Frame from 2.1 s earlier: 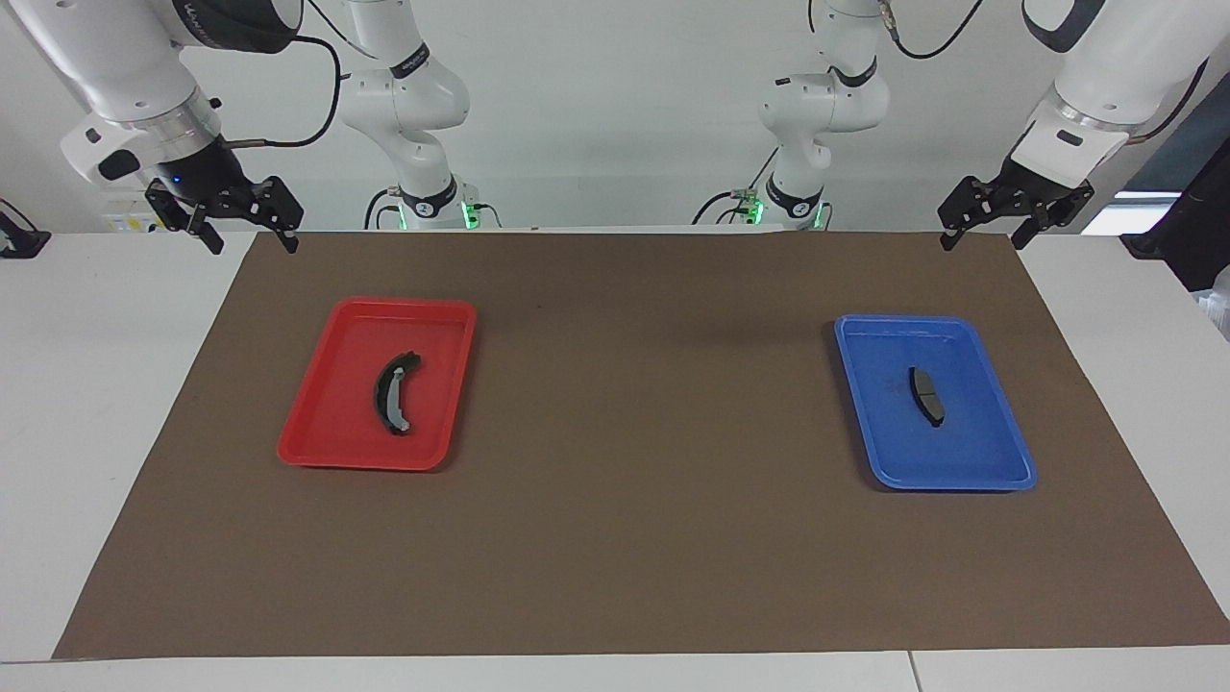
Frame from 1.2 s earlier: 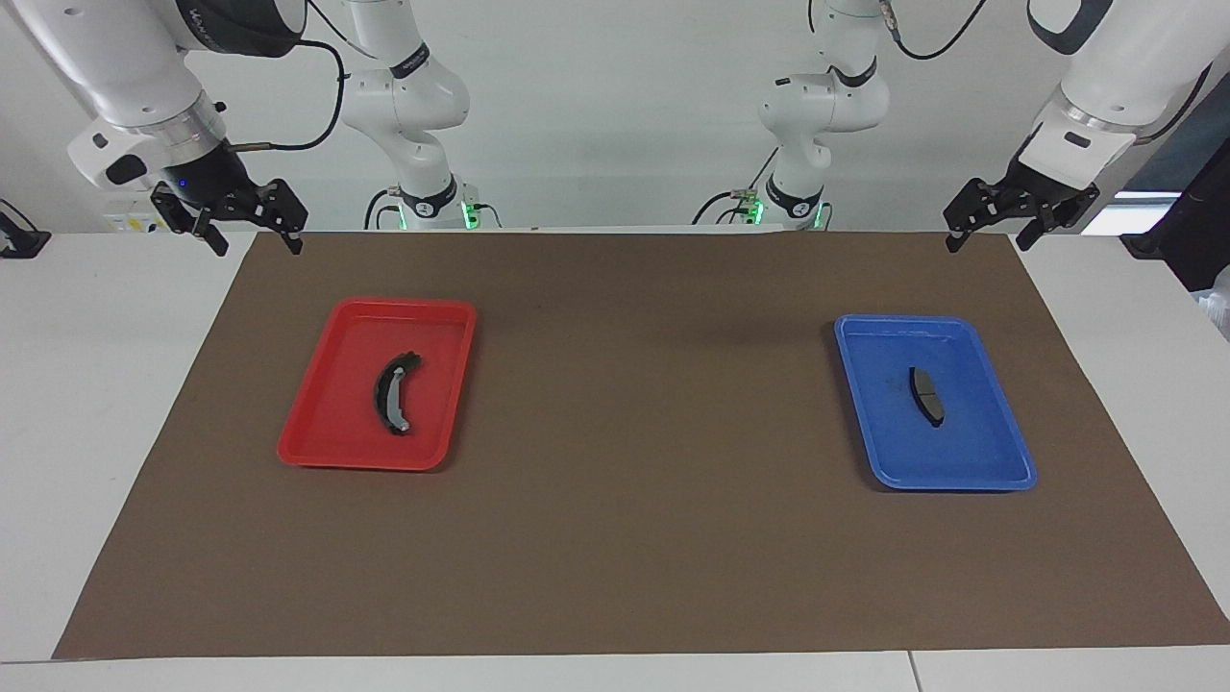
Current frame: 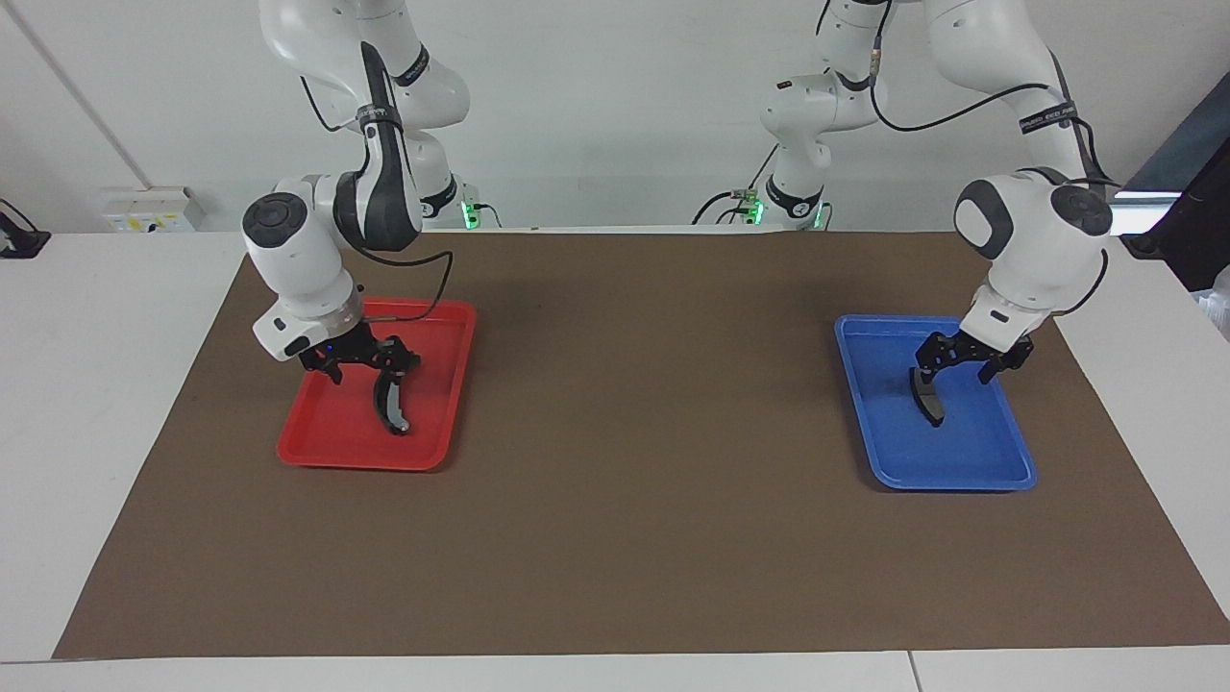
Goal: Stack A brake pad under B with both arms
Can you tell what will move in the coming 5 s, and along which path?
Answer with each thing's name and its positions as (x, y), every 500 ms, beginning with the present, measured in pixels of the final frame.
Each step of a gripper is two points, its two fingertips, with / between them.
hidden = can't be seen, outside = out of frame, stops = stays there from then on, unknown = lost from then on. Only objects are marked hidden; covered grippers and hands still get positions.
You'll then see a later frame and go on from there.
long curved brake shoe: (396, 394) (396, 394) (396, 394) (396, 390) (357, 356) (324, 323) (336, 310) (381, 321) (504, 346) (618, 384) (647, 394)
small dark brake pad: (926, 396) (926, 396) (926, 396) (919, 391) (785, 399) (664, 406) stops
robot's left gripper: (932, 378)/(986, 377) (912, 392)/(959, 391) (918, 392)/(943, 391) (913, 382)/(935, 383) (750, 384)/(772, 384) (648, 402)/(669, 403) (635, 400)/(677, 402) (707, 401)/(761, 397) (871, 364)/(929, 359) (964, 276)/(1028, 272) (961, 247)/(1025, 243)
robot's right gripper: (339, 380)/(394, 381) (356, 394)/(406, 395) (362, 396)/(404, 396) (380, 395)/(404, 395) (343, 373)/(371, 370) (294, 314)/(325, 310) (312, 309)/(342, 305) (332, 317)/(361, 311) (500, 344)/(528, 341) (601, 384)/(626, 381) (623, 396)/(647, 392)

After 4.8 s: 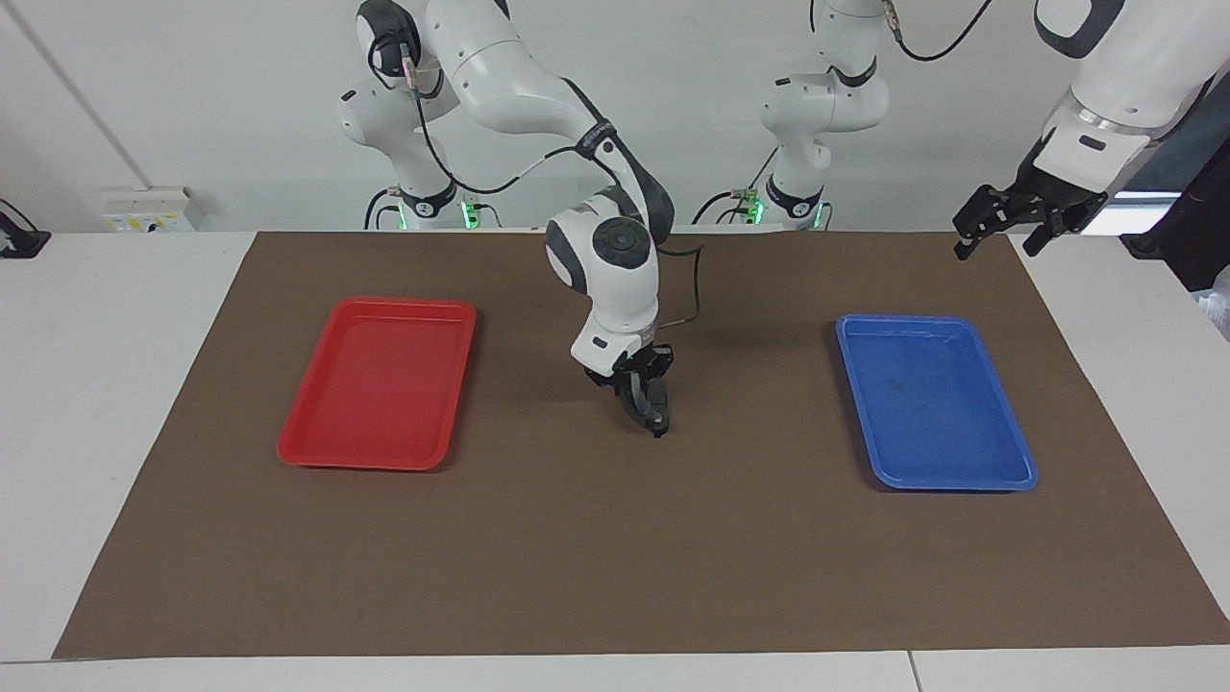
robot's right gripper: (618, 393)/(642, 390) (625, 399)/(649, 396) (633, 402)/(657, 399) (635, 405)/(659, 402) (637, 409)/(661, 406) (635, 409)/(662, 405) (623, 399)/(675, 392) (508, 367)/(567, 369) (297, 303)/(362, 304) (230, 274)/(300, 278) (216, 258)/(287, 261)

